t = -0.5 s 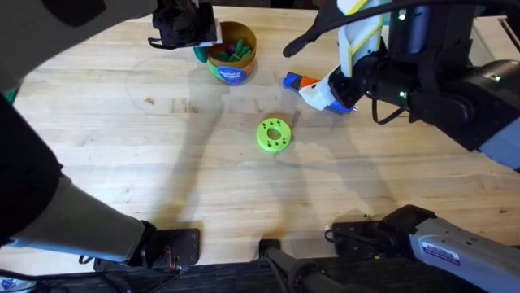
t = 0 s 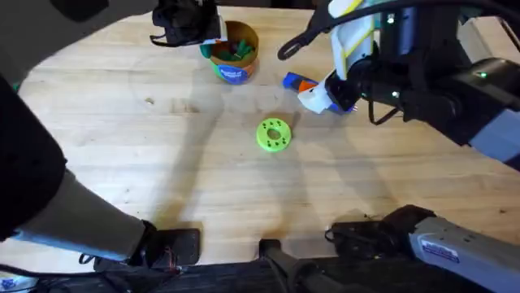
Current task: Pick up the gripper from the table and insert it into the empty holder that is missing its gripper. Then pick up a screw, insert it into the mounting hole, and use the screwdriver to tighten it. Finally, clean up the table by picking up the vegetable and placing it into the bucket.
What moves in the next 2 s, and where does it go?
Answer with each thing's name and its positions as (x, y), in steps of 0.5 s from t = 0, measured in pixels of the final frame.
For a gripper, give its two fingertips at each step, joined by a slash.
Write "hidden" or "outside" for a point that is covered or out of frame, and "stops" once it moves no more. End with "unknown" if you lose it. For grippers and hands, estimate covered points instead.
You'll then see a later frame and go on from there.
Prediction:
green toy vegetable: (205, 47) (209, 46) (215, 46) (220, 48) (220, 48)
left gripper: (197, 43)/(214, 42) (201, 42)/(220, 41) (198, 42)/(232, 39) (188, 38)/(236, 34) (176, 30)/(229, 28)
right gripper: (299, 92)/(301, 84) (297, 96)/(300, 88) (297, 96)/(300, 88) (293, 100)/(296, 91) (288, 106)/(289, 97)

